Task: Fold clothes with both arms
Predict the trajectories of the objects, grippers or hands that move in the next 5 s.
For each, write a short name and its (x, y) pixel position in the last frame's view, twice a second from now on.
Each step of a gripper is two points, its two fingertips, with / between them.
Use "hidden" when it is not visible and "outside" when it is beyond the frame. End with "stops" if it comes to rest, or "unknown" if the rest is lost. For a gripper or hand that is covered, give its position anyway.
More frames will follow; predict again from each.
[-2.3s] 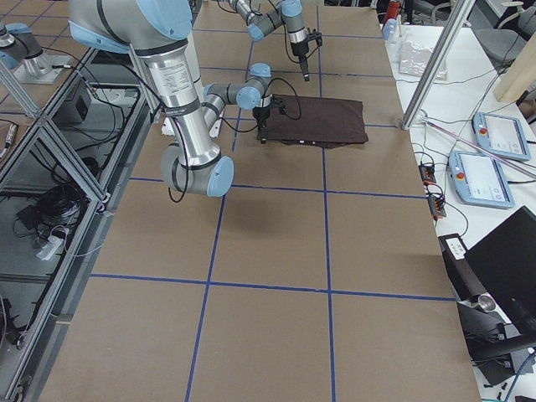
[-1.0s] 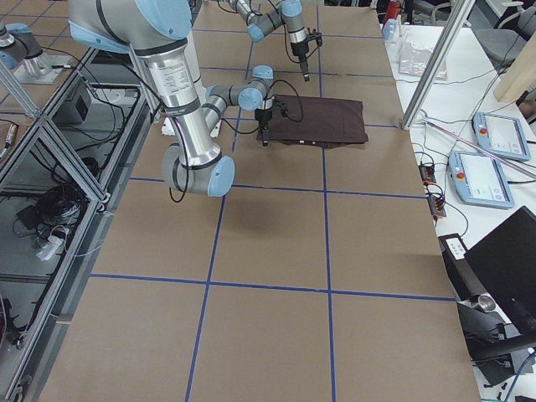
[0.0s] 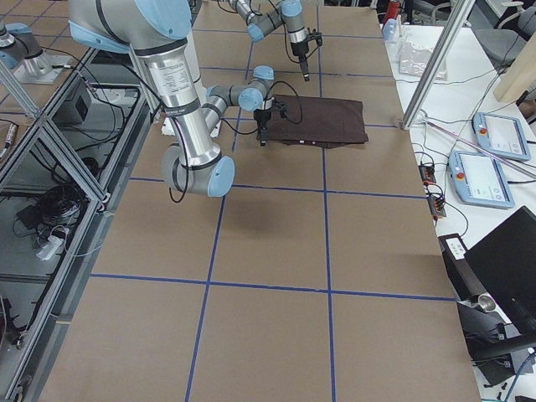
robot's right gripper: (260, 134)/(263, 145) (262, 136)/(265, 148) (264, 141)/(266, 152) (269, 130)/(271, 144) (270, 129)/(272, 144) (267, 132)/(269, 145) (263, 132)/(265, 143) (263, 136)/(264, 141) (263, 136)/(263, 139) (263, 136)/(263, 136) (260, 146)/(260, 147)

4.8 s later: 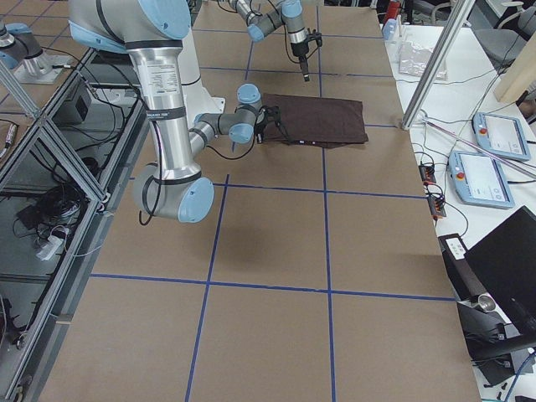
robot's left gripper: (305, 73)/(307, 81) (305, 73)/(307, 81) (305, 73)/(307, 81) (306, 73)/(307, 82) (306, 73)/(307, 81) (306, 73)/(307, 81) (306, 73)/(307, 82) (306, 73)/(307, 81) (305, 72)/(307, 80) (304, 72)/(306, 79) (283, 82)/(290, 88)
robot's right gripper: (262, 141)/(262, 141) (257, 145)/(257, 145) (255, 136)/(255, 142) (269, 126)/(269, 140) (277, 135)/(279, 147) (276, 139)/(277, 151) (278, 143)/(279, 155) (283, 152)/(284, 164) (297, 148)/(298, 161) (303, 128)/(305, 142) (290, 110)/(289, 126)

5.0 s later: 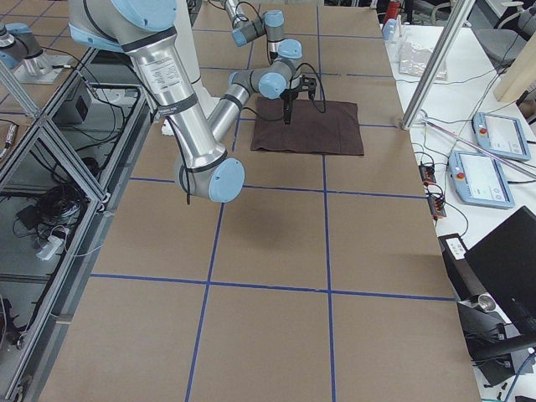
robot's left gripper: (280, 84)/(287, 89) (261, 90)/(269, 97) (257, 93)/(264, 100) (258, 96)/(266, 103) (259, 98)/(265, 103) (261, 100)/(263, 102) (261, 99)/(261, 99) stops
robot's right gripper: (289, 109)/(288, 124) (287, 105)/(286, 121) (287, 106)/(286, 122) (287, 106)/(286, 122) (287, 106)/(285, 122) (287, 106)/(285, 122) (287, 106)/(285, 122) (278, 108)/(271, 123) (268, 122)/(255, 134) (268, 135)/(255, 146) (268, 137)/(255, 148)

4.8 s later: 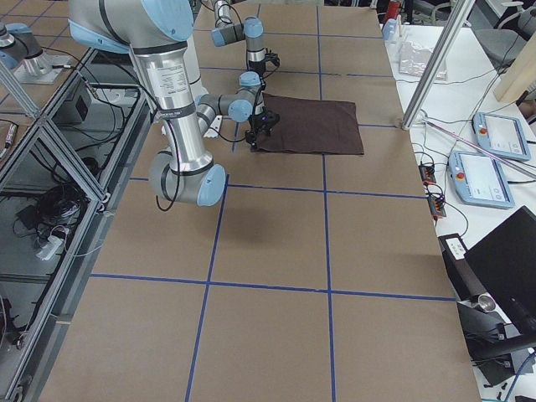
dark brown shirt: (306, 126) (306, 126) (306, 126) (306, 126) (304, 126) (303, 126) (303, 126) (296, 124) (289, 120) (295, 120) (302, 120)
robot's left gripper: (261, 97)/(261, 97) (261, 97)/(261, 97) (261, 97)/(261, 97) (260, 97)/(261, 97) (260, 97)/(261, 97) (260, 97)/(261, 97) (260, 97)/(260, 97) (253, 91)/(253, 91) (234, 81)/(234, 81) (251, 77)/(251, 77) (309, 83)/(309, 83)
robot's right gripper: (268, 137)/(256, 148) (267, 137)/(254, 147) (263, 137)/(250, 147) (260, 138)/(247, 148) (259, 137)/(248, 146) (256, 138)/(251, 143) (256, 135)/(256, 135) (253, 126)/(253, 126) (244, 120)/(244, 120) (262, 114)/(262, 114) (309, 123)/(309, 124)

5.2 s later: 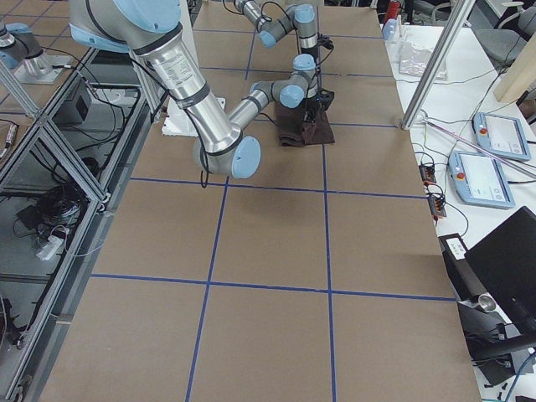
robot's left gripper: (324, 84)/(325, 84) (332, 80)/(336, 84) (335, 61)/(340, 68) (345, 4)/(343, 14) outside outside outside outside stops
robot's right gripper: (324, 125)/(323, 126) (349, 121)/(344, 130) (367, 130)/(363, 145) (371, 187)/(375, 207) (319, 242)/(322, 272) (289, 248)/(288, 280) (287, 249)/(285, 280) (286, 253)/(284, 284) (284, 261)/(280, 292) (284, 261)/(281, 292) (288, 268)/(286, 299)

